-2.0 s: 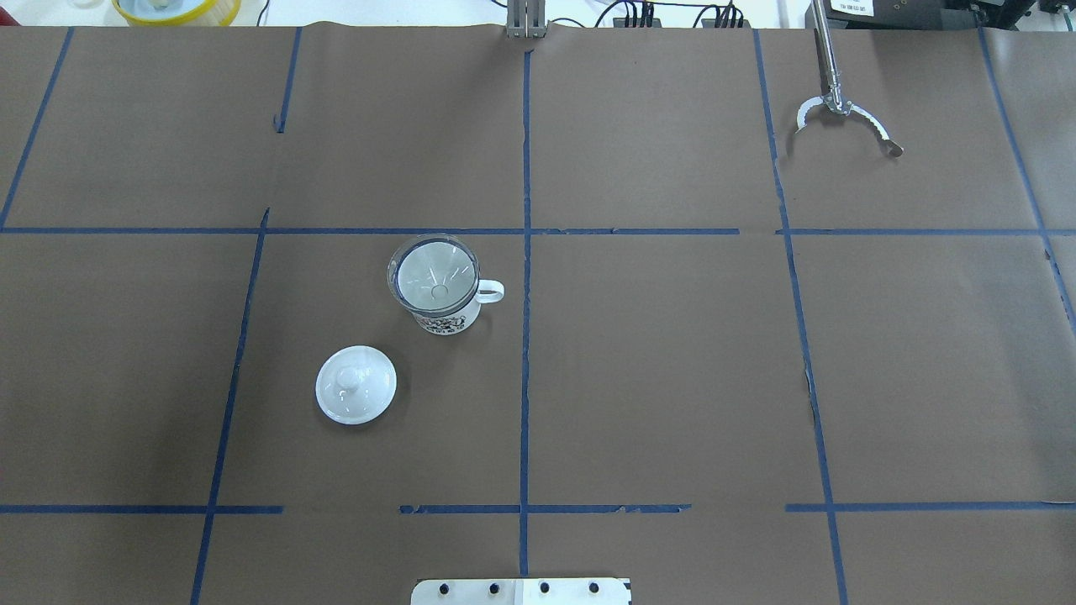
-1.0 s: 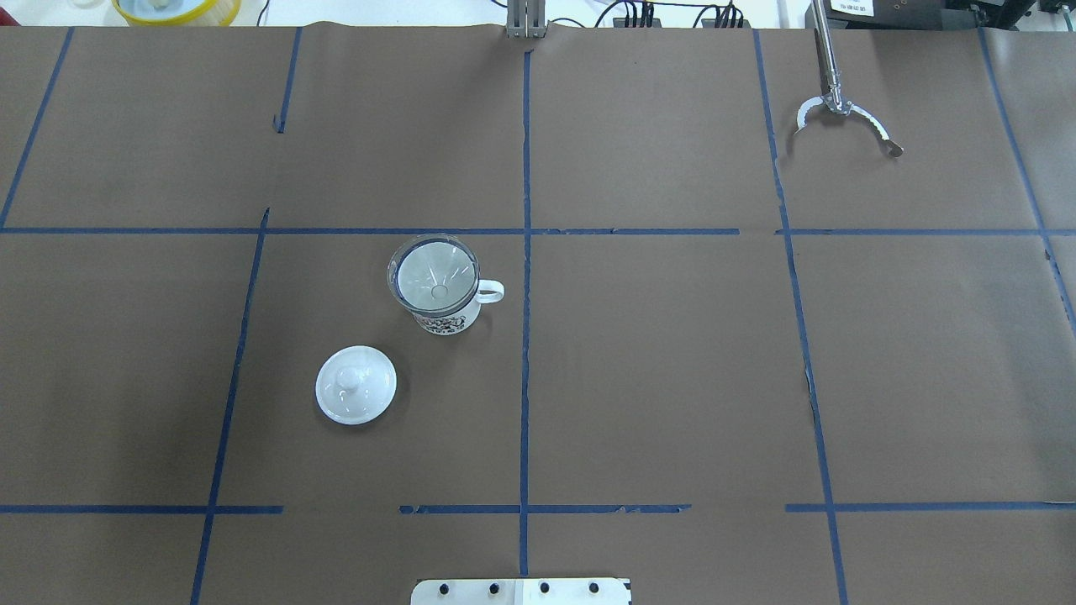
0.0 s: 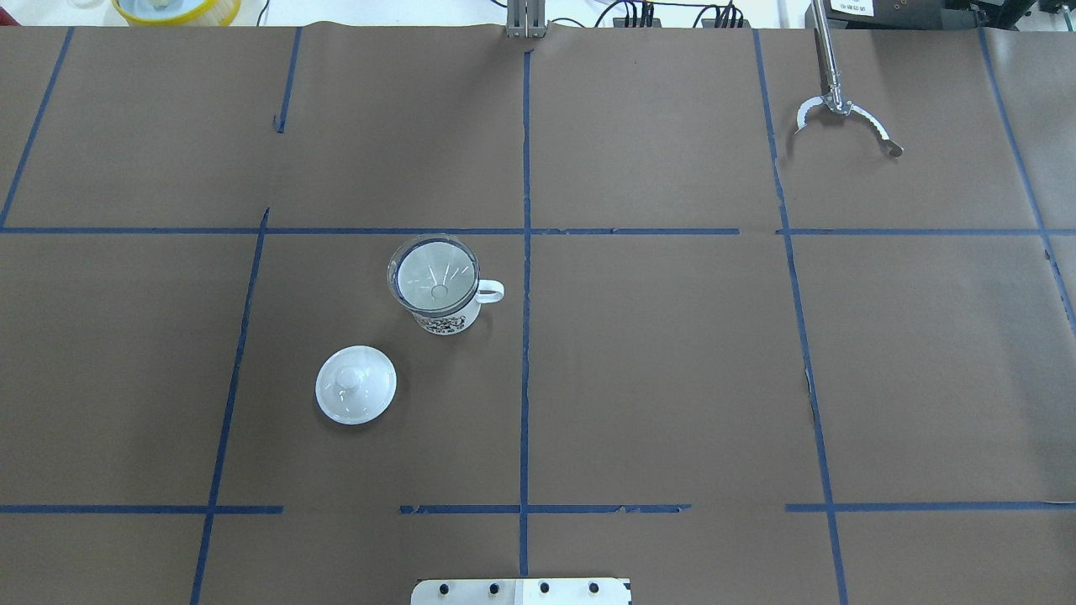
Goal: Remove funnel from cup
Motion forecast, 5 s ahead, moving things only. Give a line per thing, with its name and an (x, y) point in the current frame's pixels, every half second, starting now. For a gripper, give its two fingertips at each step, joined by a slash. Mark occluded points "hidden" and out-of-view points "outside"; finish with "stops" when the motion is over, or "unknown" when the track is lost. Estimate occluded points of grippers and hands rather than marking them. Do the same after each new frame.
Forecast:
clear glass funnel: (434, 276) (434, 276) (434, 276) (434, 276) (434, 276) (434, 276) (434, 274) (421, 225) (406, 166) (391, 109) (372, 79)
robot's left gripper: outside (82, 35)/(150, 41) (303, 131)/(375, 110) (413, 203)/(482, 179) (439, 254)/(495, 238) (458, 260)/(482, 253) (470, 257)/(472, 256) (474, 247)/(477, 247) (440, 167)/(443, 166) (418, 62)/(420, 60) (381, 31)/(382, 29)

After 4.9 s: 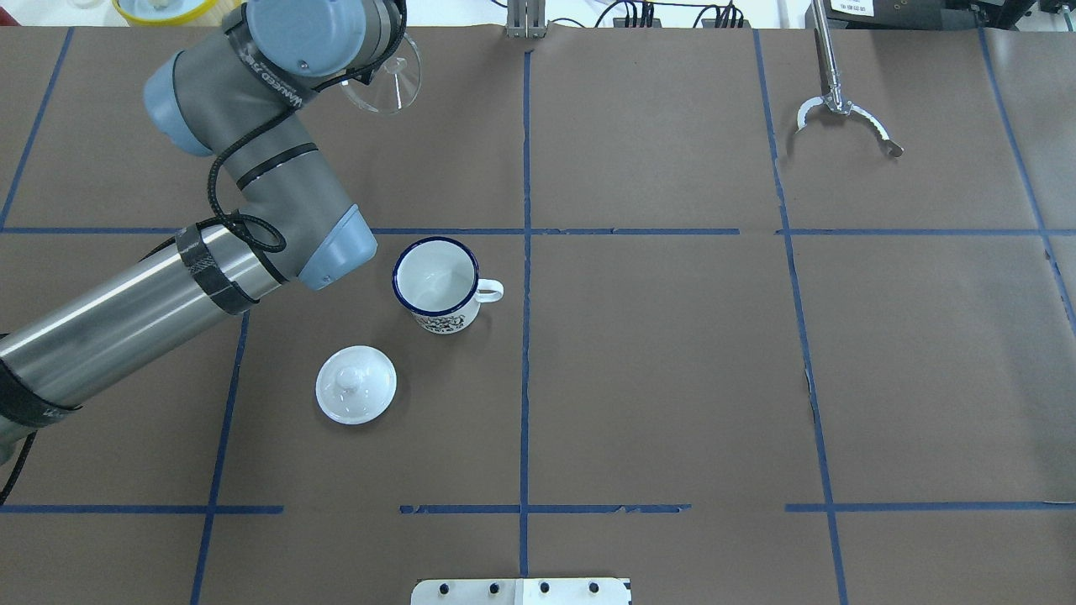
clear glass funnel: (380, 74) (349, 100) (348, 124) (354, 126) stops
robot's left gripper: (392, 30)/(393, 28) (349, 67)/(350, 65) (351, 89)/(352, 87) (353, 94)/(354, 90) (355, 101)/(370, 72) (324, 144)/(375, 108) (275, 203)/(348, 190) (312, 293)/(384, 287) (317, 356)/(384, 353) (321, 365)/(381, 363) (324, 368)/(379, 367)

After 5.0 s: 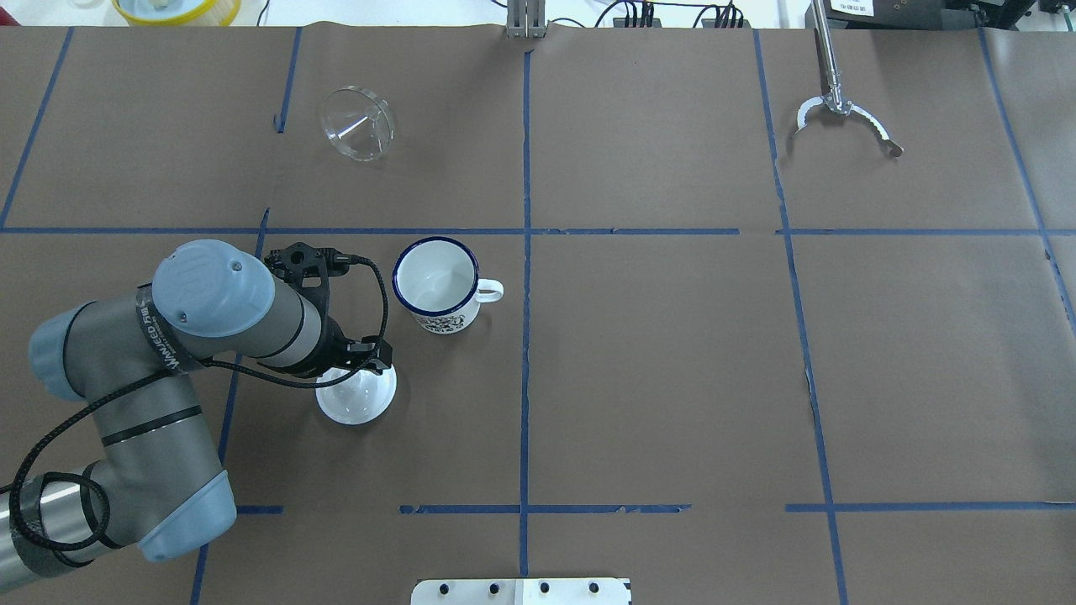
white lid with knob: (356, 385) (356, 385) (348, 386) (348, 352) (363, 283) (407, 246) (421, 255) (430, 267) (432, 275) stops
robot's left gripper: (324, 368)/(379, 367) (326, 372)/(377, 371) (335, 377)/(360, 375) (332, 361)/(358, 359) (344, 270)/(371, 265) (393, 231)/(419, 224) (405, 238)/(431, 232) (414, 254)/(440, 249) (417, 265)/(442, 259) stops

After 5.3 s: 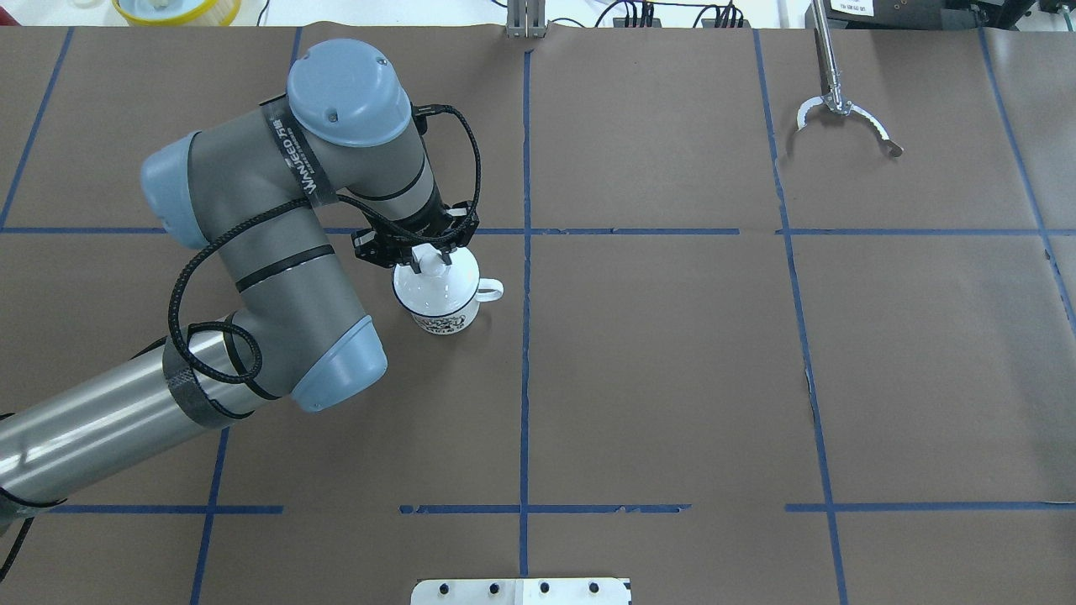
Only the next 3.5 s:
robot's left gripper: (419, 266)/(445, 259) (396, 266)/(462, 247) (380, 246)/(450, 227) (300, 180)/(375, 169) outside/(63, 63) outside outside outside

